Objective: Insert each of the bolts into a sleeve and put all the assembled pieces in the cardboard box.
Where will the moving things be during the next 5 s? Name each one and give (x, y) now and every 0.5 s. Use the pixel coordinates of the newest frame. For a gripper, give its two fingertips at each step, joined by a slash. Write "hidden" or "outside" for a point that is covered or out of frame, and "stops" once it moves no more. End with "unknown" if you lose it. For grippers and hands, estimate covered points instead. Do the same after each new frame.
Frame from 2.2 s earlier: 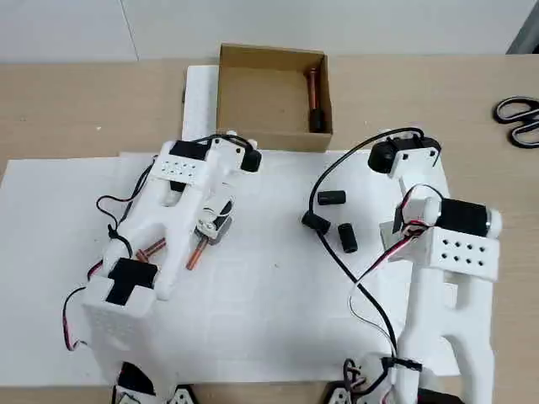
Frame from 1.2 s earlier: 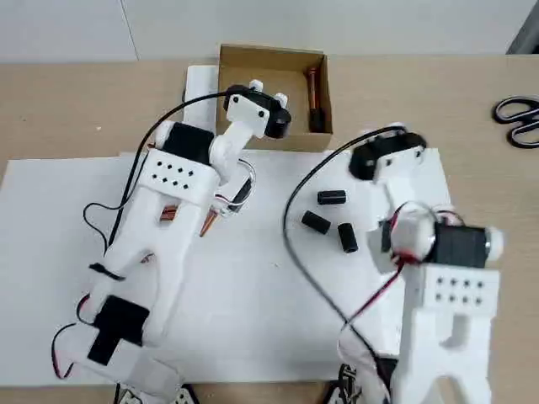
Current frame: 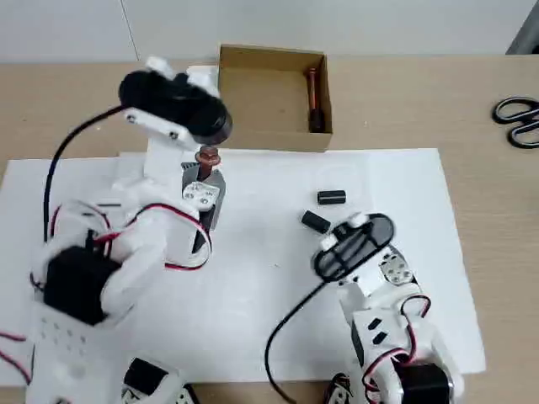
copper bolt: (205, 173) (209, 190) (211, 204) (219, 218) (230, 231) (235, 237) (226, 228) (226, 229) (226, 231) (229, 241) (233, 251)
black sleeve: hidden (307, 224) (278, 236) (258, 245) (257, 247) (255, 248) (252, 250) (248, 255) (244, 260) hidden hidden
left gripper: (195, 167)/(216, 170) (192, 180)/(215, 177) (190, 196)/(213, 189) (199, 210)/(221, 203) (212, 220)/(235, 216) (218, 224)/(241, 222) (206, 218)/(230, 213) (206, 219)/(230, 213) (207, 221)/(230, 215) (212, 231)/(234, 227) (217, 241)/(239, 238)
right gripper: (343, 254)/(360, 246) (310, 241)/(329, 233) (269, 247)/(288, 237) (250, 256)/(268, 245) (249, 258)/(267, 248) (248, 260)/(265, 249) (243, 260)/(262, 250) (238, 264)/(257, 252) (235, 268)/(254, 256) stops

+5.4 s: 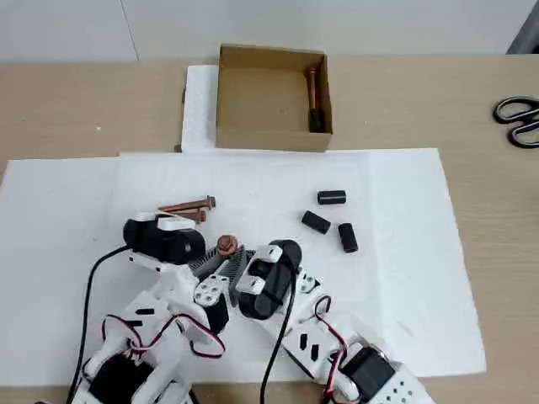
copper bolt: (236, 259) (238, 263) (243, 266) (245, 268) (246, 266) (274, 248) (314, 224) hidden (298, 91) (275, 83) hidden
black sleeve: hidden hidden hidden hidden hidden (272, 249) (319, 210) (319, 159) (297, 89) (274, 78) hidden
left gripper: (221, 249)/(243, 247) (224, 253)/(246, 251) (229, 256)/(249, 256) (229, 250)/(251, 259) (215, 230)/(233, 241) (186, 214)/(193, 214) (161, 220)/(169, 220) (158, 227)/(166, 227) (156, 231)/(164, 231) stops
right gripper: (235, 271)/(254, 257) (233, 272)/(252, 258) (236, 272)/(254, 258) (237, 271)/(256, 258) (237, 271)/(256, 258) (263, 253)/(282, 243) (307, 213)/(327, 207) (309, 165)/(328, 160) (290, 99)/(307, 95) (267, 87)/(283, 82) (255, 95)/(278, 89)

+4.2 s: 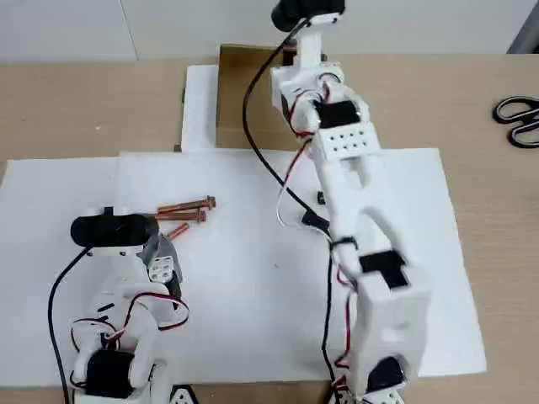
copper bolt: (290, 65) (264, 95) hidden hidden hidden (303, 109) stops
black sleeve: (289, 61) (264, 90) hidden hidden hidden hidden (304, 104) stops
left gripper: (155, 234)/(163, 234) (153, 229)/(161, 229) (153, 229)/(161, 229) (143, 228)/(150, 229) (135, 228)/(142, 229) stops
right gripper: (282, 72)/(299, 67) (257, 98)/(273, 93) (254, 94)/(281, 87) (275, 106)/(303, 101) (299, 136)/(321, 141) (315, 171)/(330, 189) (310, 214)/(326, 242) (310, 212)/(316, 239) (316, 211)/(314, 237) (319, 212)/(312, 234) (320, 214)/(312, 231)

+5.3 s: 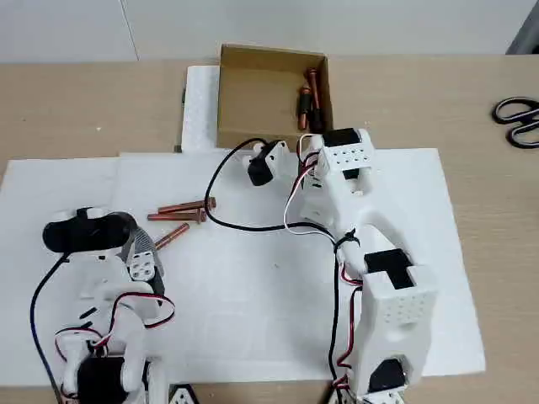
left gripper: (133, 227)/(141, 228) (133, 227)/(141, 228) (132, 221)/(140, 221) (146, 217)/(157, 219) (160, 214)/(173, 217) (174, 210)/(190, 215) (168, 190)/(184, 198) (173, 192)/(190, 205) (182, 199)/(198, 214) (186, 203)/(199, 217) (190, 203)/(199, 215)
right gripper: (320, 215)/(312, 229) (327, 205)/(321, 220) (358, 206)/(356, 221) (365, 216)/(364, 231) (373, 225)/(371, 241) (380, 235)/(378, 251) (382, 236)/(380, 252) (382, 239)/(380, 255) stops

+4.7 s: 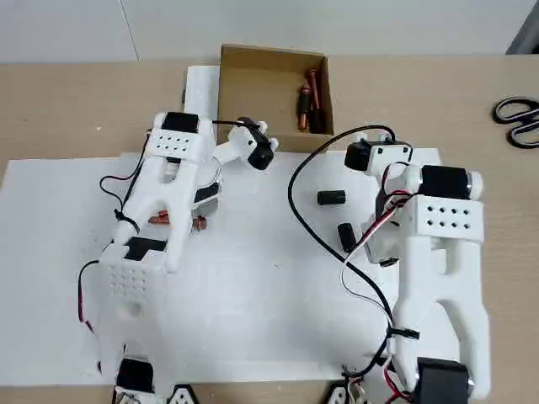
copper bolt: (184, 210) (186, 212) hidden (192, 146) hidden hidden (193, 190) (196, 225) (201, 226) (211, 228) (231, 231)
black sleeve: hidden hidden hidden hidden hidden (373, 214) (375, 213) (353, 232) hidden hidden (267, 257)
left gripper: (187, 203)/(198, 216) (192, 204)/(200, 215) (193, 169)/(201, 180) (190, 146)/(202, 154) (190, 133)/(205, 137) (189, 136)/(208, 138) (183, 179)/(205, 179) (176, 204)/(200, 199) (180, 208)/(202, 202) (189, 212)/(211, 205) (206, 215)/(230, 209)
right gripper: (380, 240)/(384, 256) (380, 240)/(384, 256) (380, 240)/(384, 256) (371, 235)/(377, 250) (366, 231)/(378, 238) (366, 227)/(385, 223) (364, 224)/(386, 220) (333, 241)/(356, 235) (300, 253)/(320, 245) (275, 262)/(293, 252) (262, 267)/(280, 255)

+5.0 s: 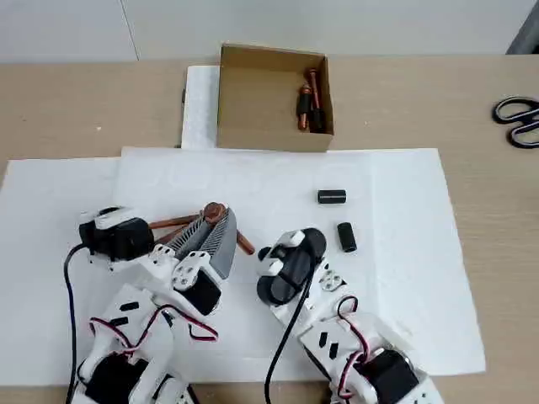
copper bolt: (231, 231) (239, 235) (246, 239) (248, 245) (252, 263) (255, 271) (260, 275) (267, 271) (270, 268) hidden (305, 151)
black sleeve: (267, 257) hidden hidden hidden hidden hidden hidden hidden hidden hidden (305, 155)
left gripper: (206, 215)/(230, 209) (216, 218)/(239, 213) (225, 221)/(247, 216) (230, 227)/(252, 223) (234, 249)/(256, 248) (238, 257)/(259, 263) (243, 258)/(265, 284) (238, 247)/(259, 277) (204, 230)/(211, 231) (164, 227)/(171, 228) (152, 231)/(160, 232)
right gripper: (262, 267)/(280, 255) (260, 268)/(278, 256) (258, 270)/(275, 258) (253, 276)/(271, 264) (253, 277)/(270, 265) (252, 278)/(270, 266) (253, 277)/(271, 265) (259, 274)/(277, 262) (272, 265)/(291, 255) (310, 232)/(330, 225) (299, 176)/(318, 169)

